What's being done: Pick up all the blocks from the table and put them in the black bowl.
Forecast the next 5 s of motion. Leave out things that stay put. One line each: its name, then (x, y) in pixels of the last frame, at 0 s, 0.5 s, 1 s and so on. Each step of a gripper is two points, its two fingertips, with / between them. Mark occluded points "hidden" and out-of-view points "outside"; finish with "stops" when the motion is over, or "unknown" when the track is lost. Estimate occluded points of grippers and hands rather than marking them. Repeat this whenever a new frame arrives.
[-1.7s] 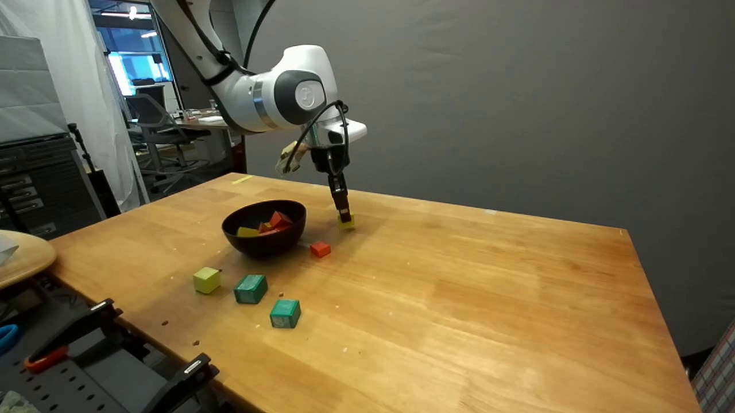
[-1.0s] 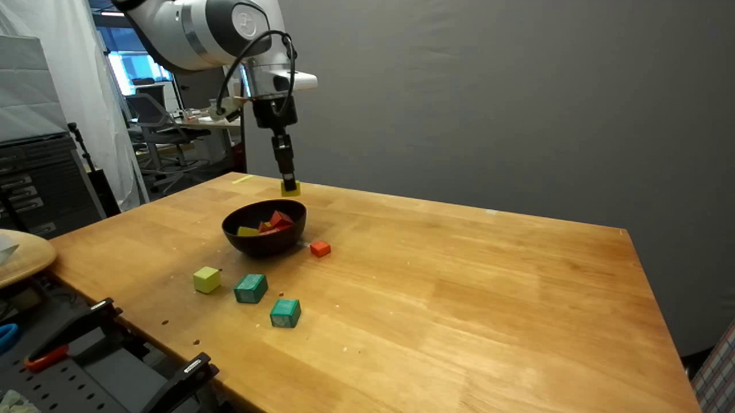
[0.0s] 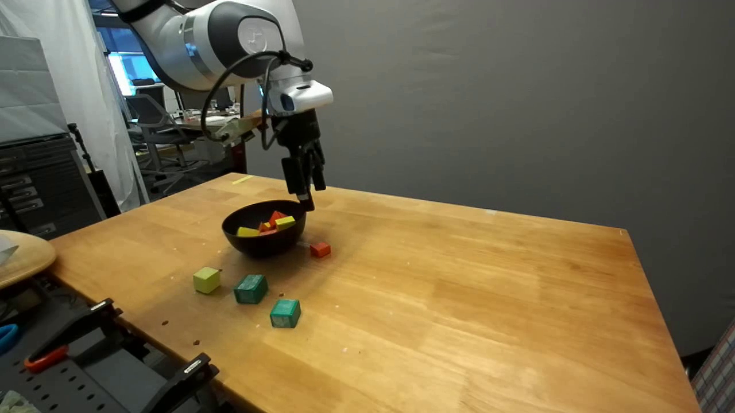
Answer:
small red block: (320, 249) (320, 249) (321, 249) (322, 245) (316, 205) (301, 192) (284, 208) (268, 224) stops
gripper: (311, 210)/(321, 191) (314, 239)/(328, 217) (314, 254)/(324, 235) (322, 254)/(326, 246) (328, 213)/(331, 205) (277, 189)/(279, 182) (272, 207)/(271, 198) (255, 214)/(242, 210) (227, 239)/(199, 237) (229, 257)/(190, 253) (195, 292)/(164, 284)

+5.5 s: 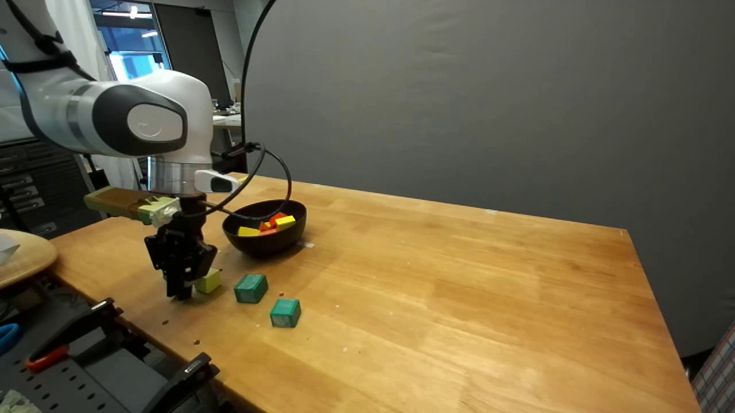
pale yellow cube: (207, 280) (207, 280) (212, 278) (212, 278) (212, 278) (206, 281) (193, 286) (190, 288) (189, 286) (194, 279) (195, 279)
gripper: (185, 299)/(174, 295) (189, 292)/(162, 285) (209, 281)/(178, 277) (237, 274)/(209, 271) (232, 278)/(221, 277) (238, 282)/(226, 281) (236, 289)/(200, 284) (214, 298)/(171, 289) (188, 303)/(172, 299) (177, 291)/(171, 289) (191, 275)/(176, 272)

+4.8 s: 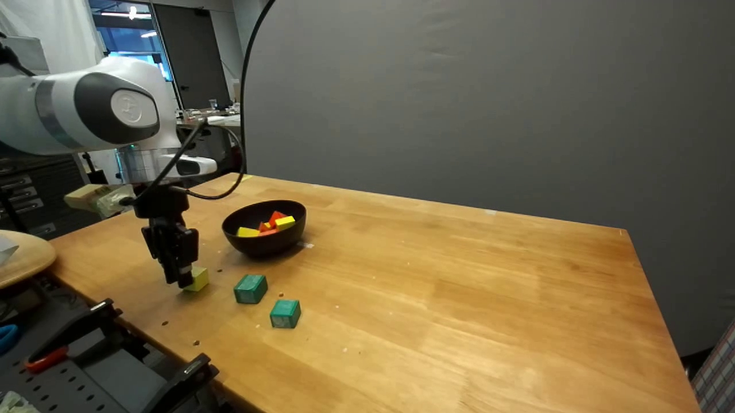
pale yellow cube: (195, 279) (195, 279) (206, 281) (203, 278) (210, 232) (244, 192) (252, 223) (253, 224) (253, 224) (253, 224) hidden
gripper: (187, 284)/(175, 281) (190, 274)/(170, 270) (226, 282)/(202, 280) (218, 283)/(204, 283) (227, 232)/(215, 234) (258, 191)/(248, 192) (269, 202)/(255, 199) (256, 212)/(224, 216) (256, 224)/(209, 234) (257, 254)/(202, 265) (256, 273)/(209, 277)

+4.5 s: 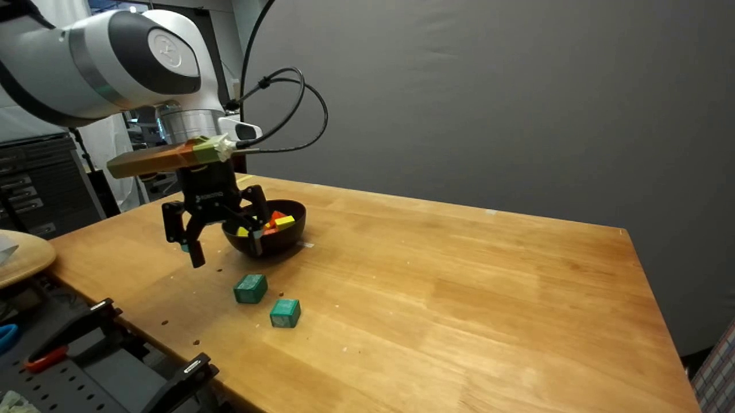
larger green block: (250, 289) (250, 289) (250, 289) (250, 286) (248, 248) (246, 209) (250, 188) (264, 209) (264, 209) (264, 209) hidden
gripper: (258, 255)/(204, 265) (256, 275)/(209, 279) (263, 301)/(229, 302) (273, 297)/(233, 296) (265, 290)/(245, 289) (262, 218)/(245, 220) (261, 184)/(248, 185) (271, 195)/(247, 194) (270, 204)/(229, 210) (273, 219)/(228, 226) (296, 262)/(250, 262)

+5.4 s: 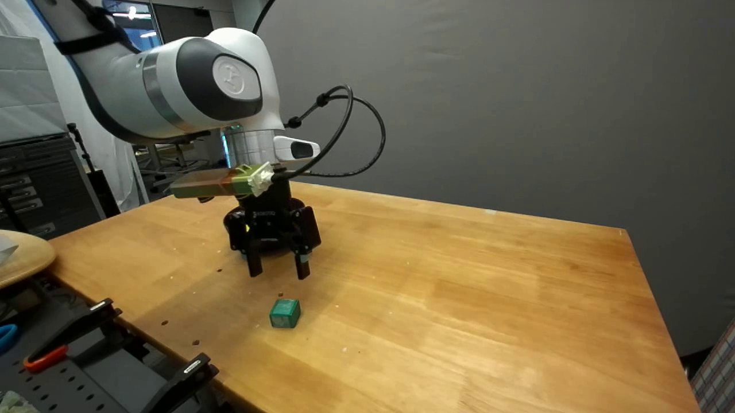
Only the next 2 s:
green cube: (285, 313) (285, 313) (282, 308) (277, 269) (266, 204)
gripper: (304, 277)/(260, 276) (298, 307)/(253, 304) (293, 313)/(267, 310) (297, 285)/(281, 283) (269, 184)/(255, 185)

